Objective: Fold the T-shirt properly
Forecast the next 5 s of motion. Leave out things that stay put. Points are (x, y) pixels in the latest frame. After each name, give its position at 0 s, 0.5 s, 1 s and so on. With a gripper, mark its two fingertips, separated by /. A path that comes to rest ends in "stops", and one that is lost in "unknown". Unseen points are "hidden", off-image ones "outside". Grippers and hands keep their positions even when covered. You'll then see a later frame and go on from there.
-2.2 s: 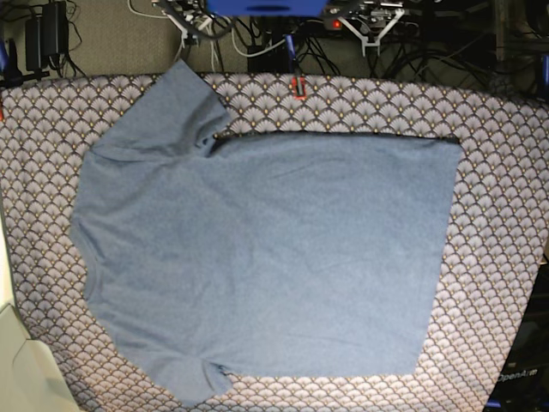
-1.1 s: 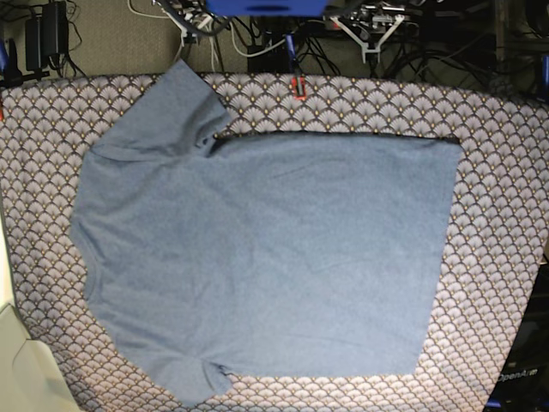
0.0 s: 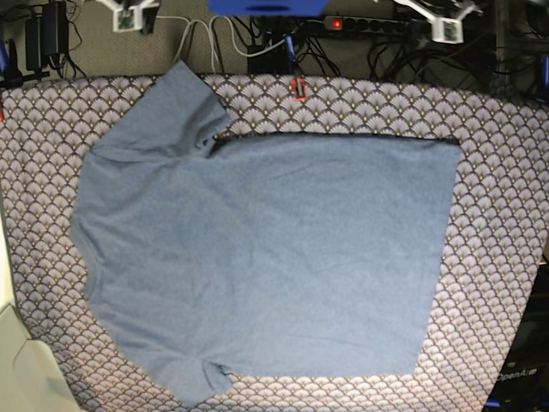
blue T-shirt: (254, 246) (254, 246) (254, 246) (254, 246) (254, 246) (254, 246) (254, 246) (254, 247) (254, 248) (256, 255) (256, 272)
robot's left gripper: (413, 46)/(412, 46) (440, 73)/(412, 71) (449, 87)/(416, 85) (473, 101)/(442, 104) (474, 126)/(445, 136) (465, 136)/(439, 148) (452, 148)/(438, 155) (446, 156)/(445, 156) (458, 162)/(456, 162) (449, 187)/(447, 187) (451, 231)/(450, 231)
robot's right gripper: (152, 31)/(150, 32) (155, 86)/(132, 86) (165, 104)/(145, 101) (179, 99)/(159, 95) (189, 91)/(187, 91) (188, 94)/(187, 94) (188, 94)/(186, 94) (187, 94)/(185, 94) (163, 110)/(161, 110) (156, 165)/(154, 165) (151, 230)/(149, 230)

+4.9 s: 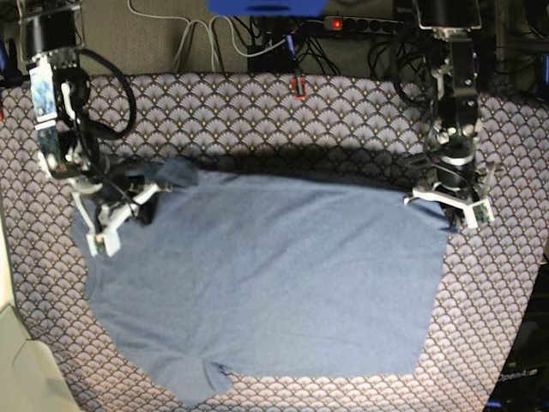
blue T-shirt: (256, 270) (256, 280) (257, 290) (257, 294) stops
robot's left gripper: (452, 225)/(450, 226) (450, 255)/(449, 255) (443, 274)/(442, 274) (444, 275)/(442, 275) (444, 275)/(442, 275) (444, 274)/(442, 274) (444, 274)/(442, 274) (456, 271)/(430, 279) (455, 238)/(420, 249) (448, 229)/(414, 240) (431, 233)/(429, 234)
robot's right gripper: (149, 218)/(147, 218) (159, 263)/(157, 263) (157, 284)/(155, 284) (163, 305)/(162, 306) (174, 303)/(172, 304) (180, 314)/(179, 315) (179, 315)/(178, 316) (186, 309)/(171, 321) (161, 286)/(140, 296) (141, 276)/(120, 286) (100, 262)/(78, 267)

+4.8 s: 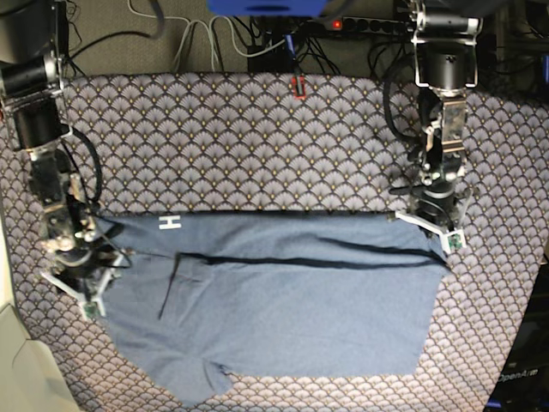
blue T-shirt: (258, 295) (259, 294) (261, 293) (264, 280) (271, 256) (281, 226) (286, 207) stops
robot's left gripper: (431, 234)/(427, 235) (431, 234)/(429, 234) (432, 233)/(429, 234) (444, 215)/(442, 216) (443, 191)/(440, 191) (471, 151)/(469, 152) (475, 132)/(472, 133) (475, 130)/(471, 131) (487, 109)/(464, 112) (497, 141)/(473, 147) (486, 232)/(465, 243)
robot's right gripper: (112, 286)/(89, 292) (102, 232)/(80, 235) (101, 223)/(81, 225) (93, 213)/(91, 213) (86, 174)/(85, 174) (95, 129)/(93, 129) (104, 103)/(102, 104) (104, 102)/(102, 103) (113, 104)/(97, 110) (77, 142)/(61, 146) (95, 254)/(80, 258)

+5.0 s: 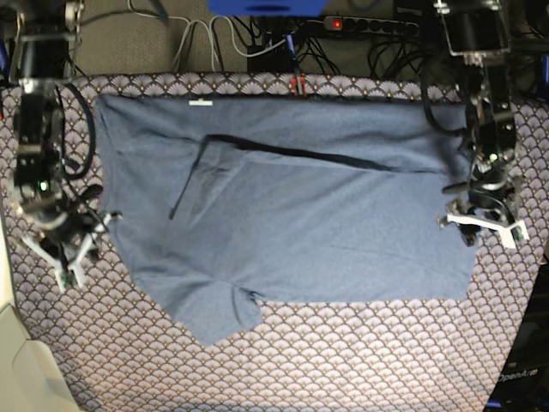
robot's left gripper: (486, 232)/(465, 243) (458, 271)/(438, 281) (458, 277)/(436, 283) (460, 272)/(438, 278) (467, 278)/(446, 284) (483, 269)/(463, 276) (484, 272)/(464, 279) (477, 263)/(457, 270) (475, 260)/(461, 265) (467, 259)/(466, 260) (468, 261)/(467, 262)
robot's right gripper: (95, 254)/(80, 258) (130, 287)/(116, 290) (137, 274)/(124, 275) (142, 271)/(141, 271) (145, 267)/(143, 267) (144, 266)/(143, 266) (144, 266)/(143, 267) (144, 266)/(143, 267) (144, 266)/(143, 267) (144, 266)/(142, 266) (142, 274)/(141, 275)

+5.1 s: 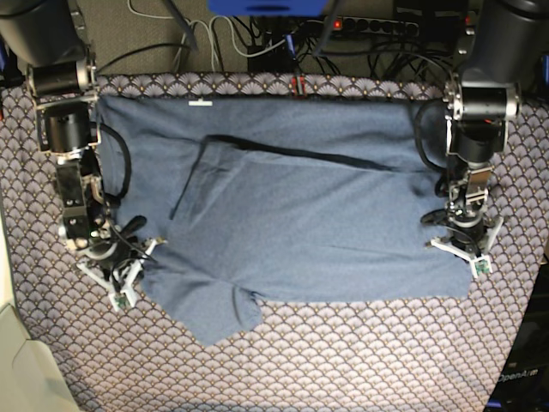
blue T-shirt: (287, 204) (287, 204) (287, 204) (287, 204) (287, 204) (287, 197) (287, 183) (287, 167) (287, 162) (287, 157) (287, 154)
robot's left gripper: (468, 261)/(467, 262) (487, 257)/(458, 266) (486, 251)/(459, 264) (467, 256)/(456, 261) (459, 261)/(459, 262) (471, 252)/(470, 253) (475, 229)/(474, 230) (485, 208)/(484, 208) (492, 186)/(491, 186) (498, 169)/(497, 169) (493, 166)/(493, 167)
robot's right gripper: (142, 274)/(141, 275) (143, 272)/(141, 273) (141, 269)/(140, 269) (141, 269)/(140, 269) (141, 269)/(139, 270) (131, 257)/(129, 257) (117, 216)/(115, 217) (98, 201)/(97, 201) (100, 186)/(99, 187) (100, 184)/(99, 185) (102, 172)/(100, 172)

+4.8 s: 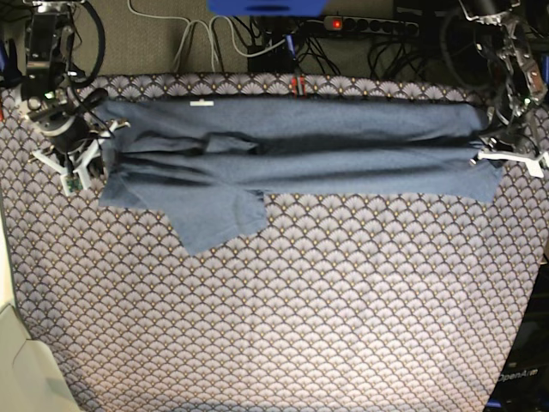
robot's left gripper: (493, 166)/(493, 167) (492, 161)/(491, 161) (498, 153)/(488, 162) (497, 154)/(486, 163) (493, 156)/(482, 165) (494, 156)/(483, 164) (497, 155)/(485, 164) (503, 153)/(491, 161) (503, 151)/(492, 159) (508, 147)/(481, 164) (506, 150)/(477, 166)
robot's right gripper: (102, 174)/(100, 174) (110, 172)/(100, 175) (134, 172)/(119, 179) (133, 179)/(118, 185) (132, 172)/(130, 173) (121, 171)/(119, 172) (124, 142)/(121, 143) (106, 144)/(103, 145) (109, 134)/(102, 137) (81, 133)/(56, 143) (162, 218)/(138, 234)

